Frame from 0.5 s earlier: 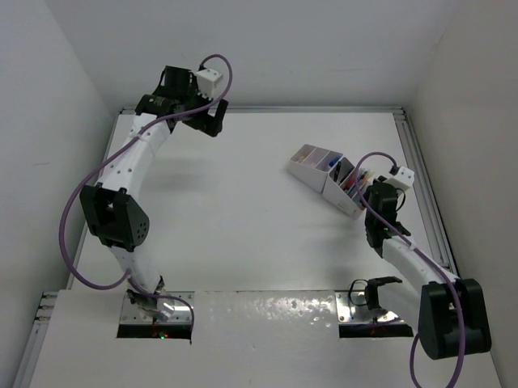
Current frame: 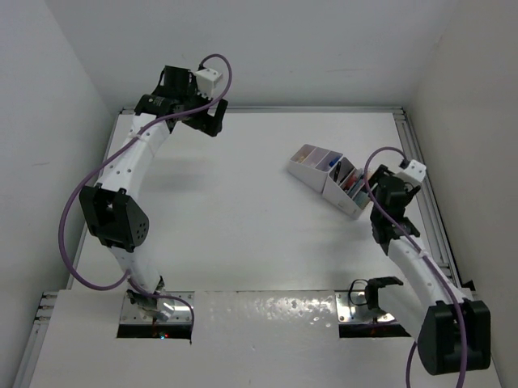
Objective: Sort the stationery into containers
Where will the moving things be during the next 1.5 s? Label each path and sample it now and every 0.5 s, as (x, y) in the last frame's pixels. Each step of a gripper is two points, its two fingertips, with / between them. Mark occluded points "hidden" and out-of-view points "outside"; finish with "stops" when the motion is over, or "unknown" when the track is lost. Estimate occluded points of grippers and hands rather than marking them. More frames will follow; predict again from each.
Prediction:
robot's left gripper: (195, 115)/(221, 128) (166, 116)/(195, 124) (127, 160)/(158, 161) (127, 156)/(158, 156)
robot's right gripper: (375, 178)/(394, 190) (406, 211)/(421, 233) (406, 229)/(422, 257) (409, 233)/(424, 262)

